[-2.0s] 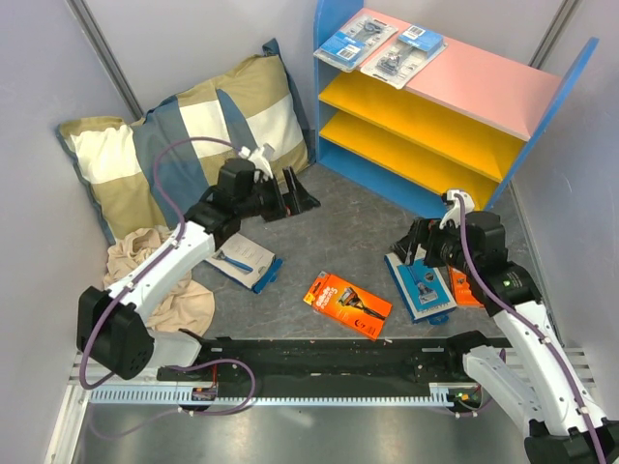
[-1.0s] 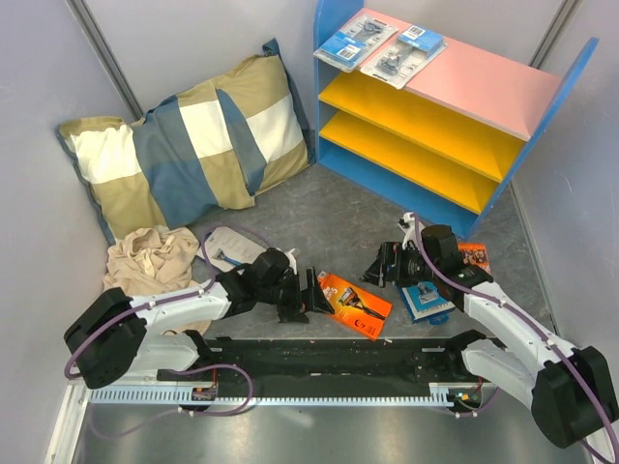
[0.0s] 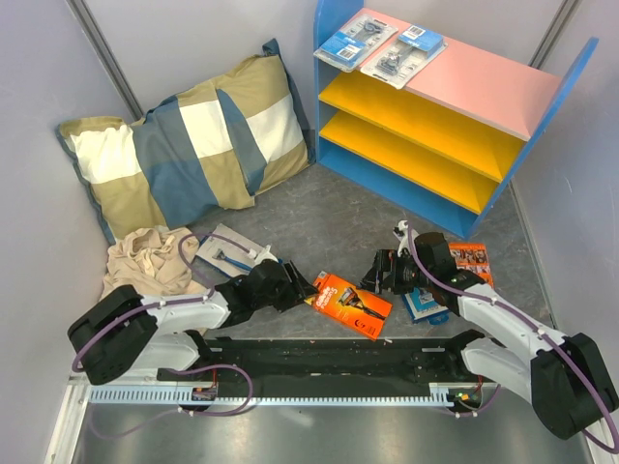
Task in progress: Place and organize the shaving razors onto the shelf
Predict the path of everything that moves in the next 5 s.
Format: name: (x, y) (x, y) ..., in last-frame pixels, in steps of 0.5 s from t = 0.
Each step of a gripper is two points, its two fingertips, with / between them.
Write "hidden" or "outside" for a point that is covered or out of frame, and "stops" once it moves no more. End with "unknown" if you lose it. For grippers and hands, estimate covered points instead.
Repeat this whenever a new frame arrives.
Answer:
orange Gillette razor box with yellow tab: (348, 304) (348, 301) (347, 294) (356, 298) (355, 297) (349, 307) (345, 304) (342, 269) (377, 224) (438, 186) (463, 170)
robot's left gripper: (304, 298)/(317, 290) (312, 294)/(313, 293) (313, 279)/(313, 279) (323, 280)/(323, 280) (325, 277)/(325, 277) (325, 275)/(325, 275) (314, 269)/(334, 268) (292, 230)/(318, 228) (295, 207)/(321, 207) (331, 197)/(345, 198) (371, 197)/(376, 201)
robot's right gripper: (357, 286)/(379, 286) (357, 287)/(378, 285) (359, 290)/(380, 287) (356, 281)/(376, 275) (347, 290)/(360, 283) (346, 291)/(349, 288) (343, 288)/(344, 286) (342, 256)/(344, 253) (377, 181)/(382, 178) (471, 166)/(476, 169) (481, 166)/(485, 168)

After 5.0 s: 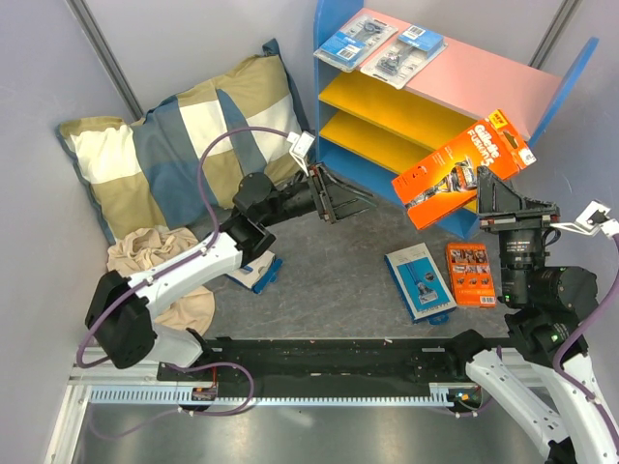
orange Gillette razor box with yellow tab: (463, 170) (462, 169) (462, 169) (462, 169) (446, 129) (429, 87) (425, 105) (395, 150) (377, 141) (373, 107) (372, 89)
robot's left gripper: (373, 196)/(378, 201) (401, 196)/(404, 200) (414, 202)/(415, 204) (413, 199)/(413, 199) (385, 155)/(385, 154) (372, 128)/(374, 126) (387, 137)/(389, 135) (356, 198)/(358, 195) (341, 170)/(343, 167) (349, 132)/(350, 128) (352, 110)/(353, 104)
robot's right gripper: (481, 165)/(485, 168) (480, 165)/(483, 168) (481, 166)/(484, 169) (481, 164)/(488, 172) (490, 174)/(501, 187) (495, 182)/(509, 198) (498, 186)/(515, 202) (494, 188)/(514, 204) (493, 189)/(513, 205) (492, 192)/(513, 208) (495, 196)/(517, 212)

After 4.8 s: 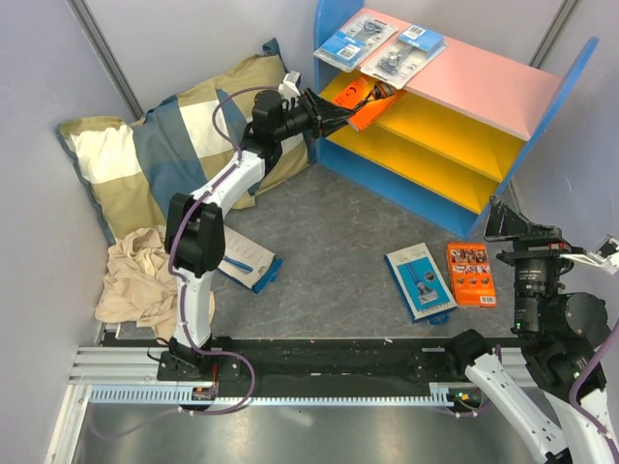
orange Gillette razor box with yellow tab: (374, 93) (368, 85) (360, 78) (360, 81) stops
robot's left gripper: (352, 118)/(353, 113) (348, 109)/(349, 103) (339, 104)/(339, 98) (336, 102)/(338, 84) (332, 124)/(338, 99) (328, 108)/(341, 92) (401, 205)/(423, 202) (417, 249)/(441, 248) (444, 251)/(468, 252) (443, 260)/(466, 259) (447, 261)/(467, 259)
robot's right gripper: (494, 195)/(515, 210) (498, 199)/(520, 214) (497, 201)/(519, 217) (497, 202)/(520, 218) (497, 202)/(520, 218) (497, 201)/(522, 216) (490, 201)/(516, 217) (491, 203)/(516, 219) stops

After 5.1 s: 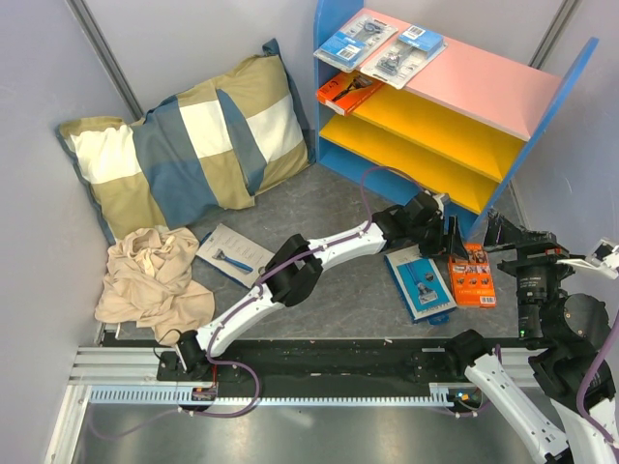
orange Gillette razor box: (471, 275) (471, 275) (471, 275) (471, 275) (471, 275) (469, 274) (449, 273) (426, 274) (414, 276) stops
blue Harry's razor box: (421, 283) (415, 288) (384, 298) (378, 303) (375, 304) (375, 304) (375, 304) (372, 312) (368, 319) stops
robot's left gripper: (447, 261)/(466, 259) (436, 263)/(457, 263) (391, 268)/(414, 268) (353, 270)/(376, 271) (333, 260)/(357, 262) (327, 261)/(350, 262) (326, 262)/(348, 264) (317, 257)/(339, 258) (324, 257)/(344, 257) (349, 265)/(366, 260) (380, 271)/(399, 268)
robot's right gripper: (492, 207)/(518, 224) (473, 200)/(503, 217) (422, 213)/(456, 223) (420, 235)/(454, 245) (439, 259)/(465, 268) (443, 274)/(459, 278) (438, 280)/(454, 280) (361, 291)/(375, 288) (345, 266)/(360, 265) (358, 231)/(374, 231) (396, 205)/(420, 209)

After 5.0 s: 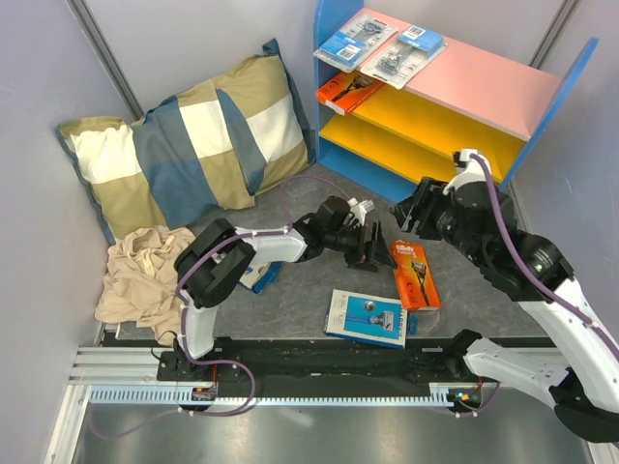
orange Gillette razor box: (414, 276) (414, 276) (414, 257) (383, 219) (367, 225) (364, 227) (390, 219) (448, 199) (467, 188) (472, 186) (473, 186)
robot's left gripper: (378, 270)/(396, 266) (396, 281)/(412, 278) (406, 267)/(410, 265) (377, 223)/(379, 222) (354, 229)/(353, 230) (350, 230)/(349, 232) (338, 193)/(344, 196) (351, 196)/(353, 195) (406, 216)/(407, 218) (418, 210)/(418, 213) (424, 215)/(420, 221)
robot's right gripper: (391, 207)/(413, 210) (409, 202)/(433, 207) (418, 203)/(442, 208) (411, 205)/(438, 211) (374, 211)/(402, 213) (362, 214)/(367, 213) (386, 203)/(392, 202) (477, 187)/(480, 188) (480, 181)/(482, 184) (487, 179)/(489, 182) (486, 181)/(488, 184)

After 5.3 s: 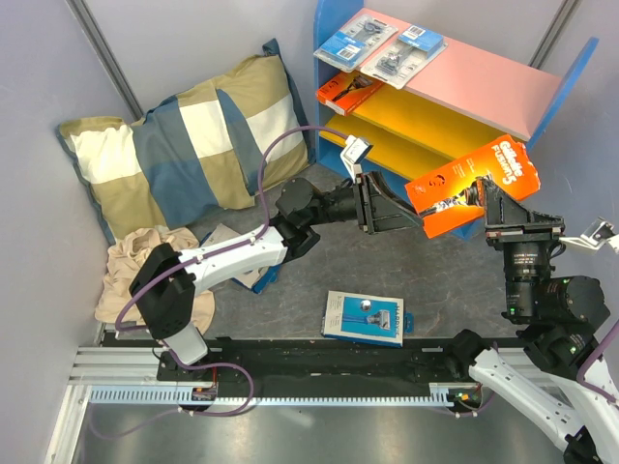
orange Gillette razor box: (472, 187) (465, 180) (432, 164) (398, 170) (395, 155) (406, 132) (408, 112) (397, 102) (392, 96) stops
robot's left gripper: (426, 217)/(423, 221) (426, 213)/(426, 214) (394, 194)/(394, 194) (360, 200)/(360, 200) (364, 183)/(364, 183) (379, 157)/(379, 156) (386, 133)/(386, 133) (376, 125)/(376, 124) (374, 117)/(374, 116) (370, 134)/(376, 111) (351, 155)/(358, 136)
robot's right gripper: (486, 180)/(487, 184) (481, 176)/(484, 186) (469, 179)/(479, 195) (476, 181)/(488, 198) (483, 182)/(497, 200) (500, 186)/(513, 205) (518, 192)/(529, 211) (524, 195)/(535, 215) (525, 197)/(537, 218) stops

